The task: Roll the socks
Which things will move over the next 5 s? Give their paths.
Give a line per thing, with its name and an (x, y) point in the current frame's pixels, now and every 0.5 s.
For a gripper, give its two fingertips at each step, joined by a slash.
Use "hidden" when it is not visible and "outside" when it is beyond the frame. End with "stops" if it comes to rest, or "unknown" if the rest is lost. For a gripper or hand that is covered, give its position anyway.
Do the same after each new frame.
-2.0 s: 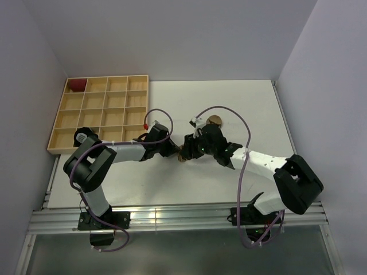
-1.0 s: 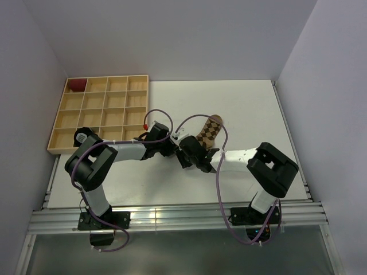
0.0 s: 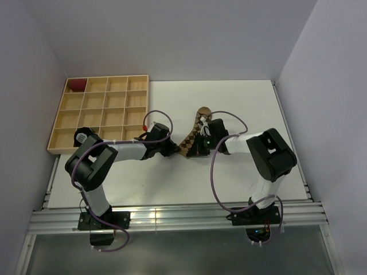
robot's left gripper: (178, 150)/(179, 148) (170, 152)/(175, 147) (167, 156)/(173, 149) (174, 152)/(179, 147) (169, 157)/(173, 153) (176, 151)/(179, 148) (178, 149)/(178, 149) stops
robot's right gripper: (188, 155)/(188, 155) (186, 156)/(186, 156) (184, 156)/(184, 156) (184, 156)/(184, 156) (184, 156)/(184, 156) (184, 156)/(184, 156) (184, 155)/(185, 156) (181, 146)/(186, 144) (180, 157)/(185, 153) (176, 156)/(180, 153) (178, 157)/(182, 153)

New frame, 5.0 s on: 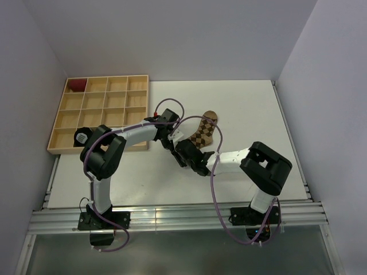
brown argyle sock: (200, 135) (200, 133) (196, 131) (193, 132) stops
robot's left gripper: (176, 148)/(177, 148) (175, 147)/(176, 147) (172, 146)/(174, 145) (159, 142)/(168, 135) (165, 152)/(174, 146) (169, 153)/(174, 149) (172, 150)/(173, 149) (170, 147)/(170, 147) stops
robot's right gripper: (178, 156)/(182, 153) (179, 154)/(183, 151) (181, 149)/(181, 149) (181, 150)/(181, 150) (179, 154)/(179, 154) (179, 154)/(179, 154) (180, 153)/(180, 153) (180, 154)/(186, 151) (172, 154)/(179, 148) (172, 159)/(177, 154) (174, 155)/(175, 154)

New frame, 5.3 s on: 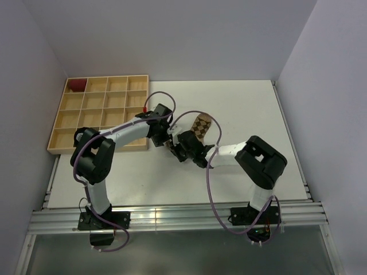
robot's left gripper: (163, 144)/(172, 139) (161, 133)/(169, 124) (171, 141)/(179, 134) (176, 146)/(183, 139) (179, 147)/(185, 143) (182, 145)/(184, 144) (175, 146)/(177, 145) stops
robot's right gripper: (175, 153)/(175, 152) (181, 149)/(181, 149) (188, 150)/(188, 151) (188, 150)/(189, 151) (189, 151)/(189, 151) (189, 150)/(191, 151) (181, 149)/(188, 146) (177, 157)/(184, 152) (178, 157)/(184, 152) (175, 153)/(182, 148) (178, 151)/(181, 149)

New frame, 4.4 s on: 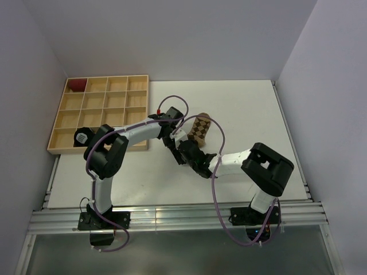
robot's left gripper: (176, 147)/(178, 146) (177, 147)/(179, 146) (173, 146)/(178, 143) (168, 138)/(178, 129) (175, 146)/(186, 138) (178, 149)/(188, 142) (182, 145)/(191, 139) (186, 143)/(188, 141) (178, 144)/(180, 143) stops
robot's right gripper: (175, 153)/(182, 148) (178, 152)/(182, 149) (180, 148)/(180, 148) (186, 146)/(186, 146) (190, 147)/(190, 147) (194, 147)/(194, 147) (194, 147)/(194, 147) (194, 147)/(194, 147) (190, 146)/(196, 146) (181, 151)/(188, 148) (183, 153)/(184, 152)

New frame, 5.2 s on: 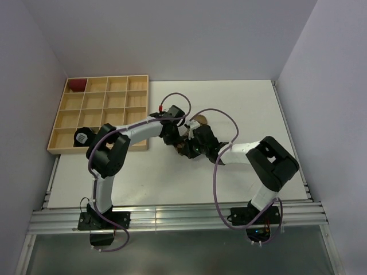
brown argyle sock: (192, 136) (187, 133) (187, 132) (187, 132) (189, 132) (190, 131) (190, 131) (190, 131) (190, 131) (189, 131) (188, 130)
robot's left gripper: (175, 144)/(178, 143) (165, 147)/(178, 141) (165, 147)/(177, 139) (168, 146)/(177, 139) (176, 141)/(179, 139) (175, 141)/(178, 140) (175, 141)/(178, 140) (176, 141)/(179, 140) (173, 142)/(181, 139) (164, 146)/(177, 140) (168, 144)/(178, 138)
robot's right gripper: (183, 151)/(183, 151) (184, 149)/(184, 149) (184, 149)/(184, 149) (184, 149)/(184, 149) (185, 147)/(187, 148) (181, 144)/(189, 141) (177, 149)/(185, 144) (179, 151)/(186, 147) (181, 148)/(181, 148) (184, 146)/(184, 146) (184, 146)/(184, 146)

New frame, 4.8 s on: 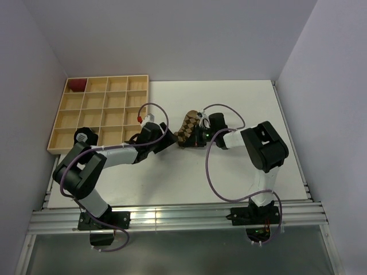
brown argyle sock: (188, 129) (188, 130) (188, 130) (189, 130) (190, 130) (190, 131) (190, 133) stops
robot's left gripper: (166, 145)/(177, 138) (170, 143)/(179, 136) (170, 141)/(177, 136) (176, 138)/(178, 137) (178, 138)/(180, 137) (177, 141)/(179, 140) (177, 142)/(180, 141) (174, 143)/(182, 140) (171, 145)/(182, 139) (175, 139)/(184, 132) (177, 143)/(186, 137)
robot's right gripper: (184, 145)/(184, 145) (183, 147)/(183, 147) (183, 147)/(183, 147) (184, 146)/(184, 146) (181, 146)/(188, 142) (178, 152)/(186, 145) (180, 153)/(185, 148) (182, 151)/(182, 151) (187, 149)/(187, 149) stops

